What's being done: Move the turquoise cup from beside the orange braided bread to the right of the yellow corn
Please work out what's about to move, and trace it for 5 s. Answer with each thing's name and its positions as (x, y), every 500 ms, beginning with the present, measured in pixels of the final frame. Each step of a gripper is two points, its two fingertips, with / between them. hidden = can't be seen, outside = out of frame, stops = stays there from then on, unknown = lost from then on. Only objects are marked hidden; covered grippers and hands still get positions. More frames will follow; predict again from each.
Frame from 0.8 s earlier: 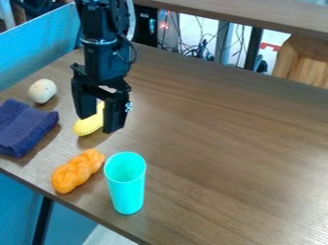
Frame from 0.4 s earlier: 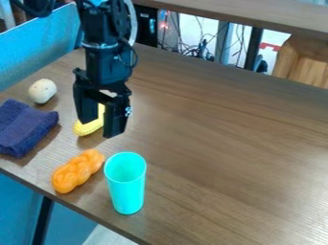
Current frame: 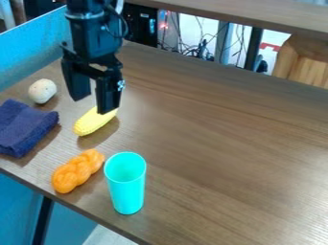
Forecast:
turquoise cup: (126, 183) (126, 183) (126, 183) (126, 183) (126, 183) (122, 182) (115, 181) (135, 127) (147, 119) (146, 124) (145, 126)
robot gripper: (83, 98)/(105, 112) (103, 124)/(127, 145) (116, 145)/(142, 171) (119, 161)/(147, 186) (121, 177)/(151, 201) (121, 185)/(143, 202) (120, 188)/(127, 193) (136, 133)/(143, 137) (146, 123)/(152, 127) (147, 131)/(153, 135) (126, 130)/(136, 137)

